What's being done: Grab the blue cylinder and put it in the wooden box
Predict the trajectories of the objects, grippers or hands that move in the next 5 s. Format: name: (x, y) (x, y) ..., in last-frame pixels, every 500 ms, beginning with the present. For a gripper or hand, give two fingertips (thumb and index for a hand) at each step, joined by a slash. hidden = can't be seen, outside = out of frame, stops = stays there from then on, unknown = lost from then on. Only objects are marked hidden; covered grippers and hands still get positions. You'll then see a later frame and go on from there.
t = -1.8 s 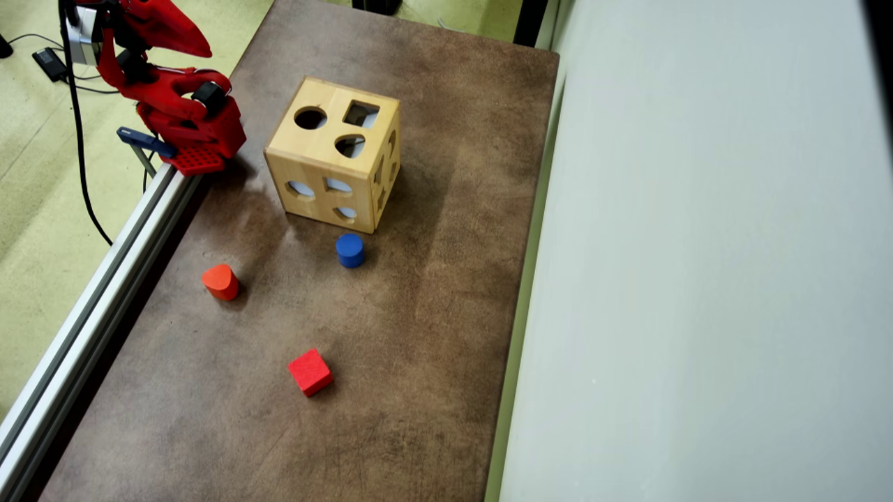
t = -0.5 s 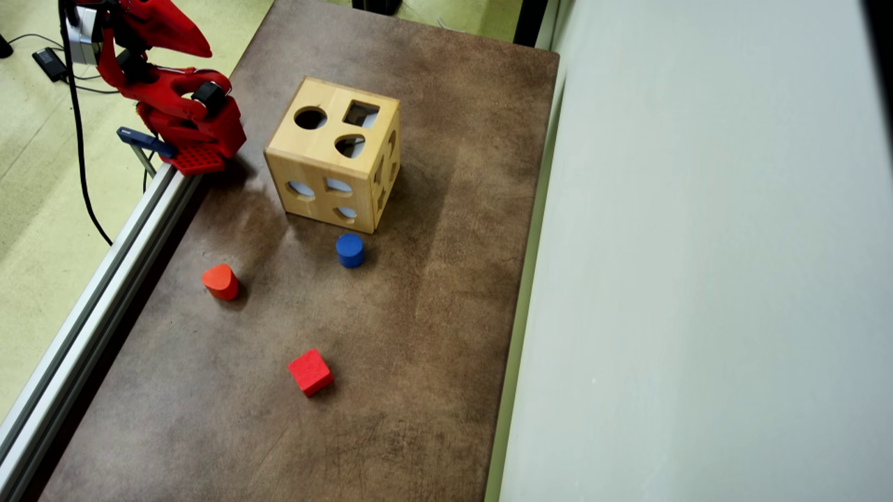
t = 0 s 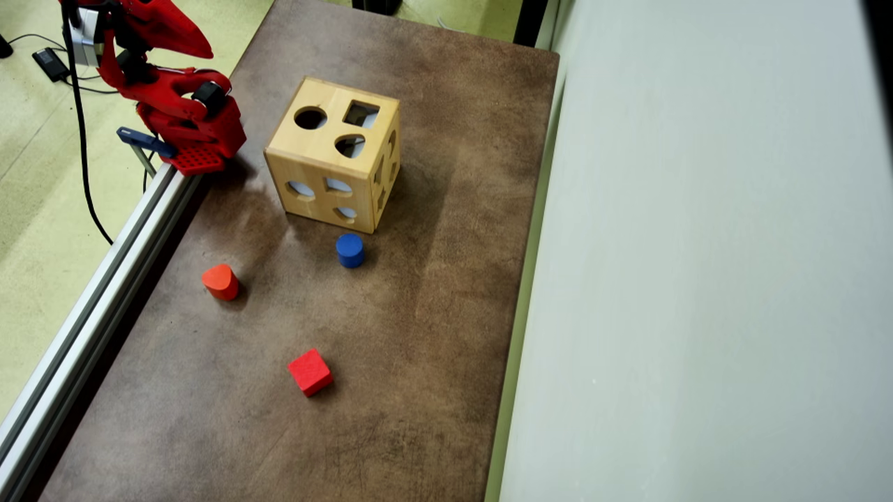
gripper: (219, 60)/(219, 60) (275, 63)/(275, 63) (291, 236)/(292, 236) (331, 243)/(332, 243) (348, 243)/(348, 243) (354, 238)/(356, 238) (331, 226)/(363, 240) (328, 228)/(361, 247) (330, 241)/(362, 262) (331, 243)/(362, 263) (330, 243)/(356, 260)

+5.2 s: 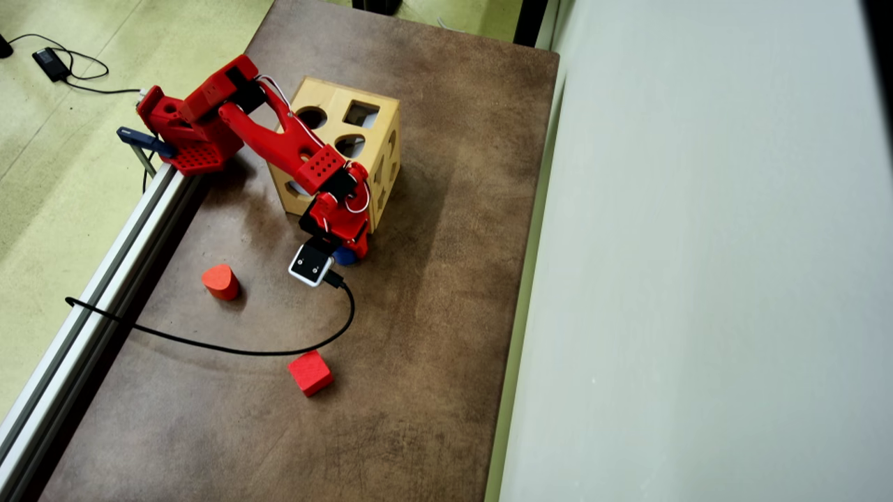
blue cylinder: (346, 248) (335, 210) (324, 172) (333, 111) (323, 93) (314, 105) (310, 110) (306, 114) (308, 116) stops
gripper: (331, 244)/(346, 254) (331, 242)/(346, 251) (328, 189)/(344, 194) (325, 115)/(344, 116) (310, 96)/(329, 95) (297, 105)/(316, 106) (294, 107)/(313, 109) stops

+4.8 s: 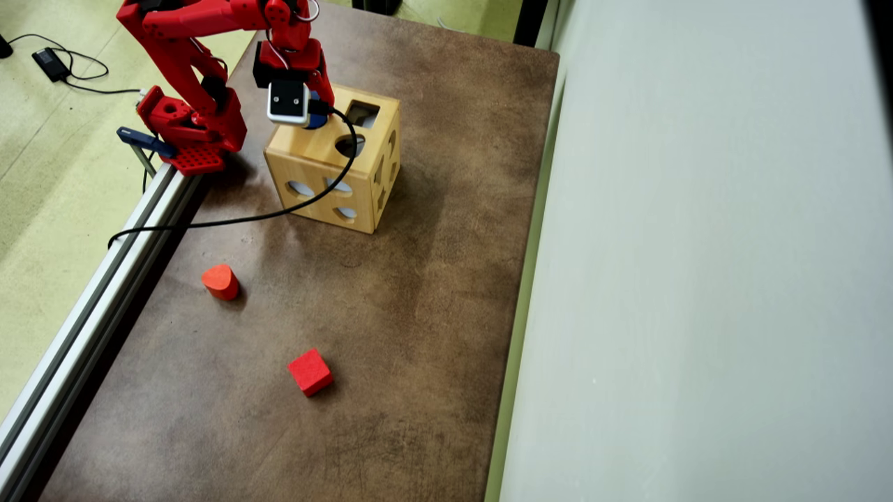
human hand: outside outside outside outside outside outside outside (17, 501)/(71, 499) (42, 501)/(101, 492) (59, 501)/(121, 487) (59, 501)/(121, 487)
gripper: (295, 113)/(315, 115) (295, 113)/(315, 115) (295, 112)/(327, 116) (288, 86)/(318, 80) (232, 48)/(236, 21) (228, 57)/(232, 32) (226, 56)/(226, 55) stops

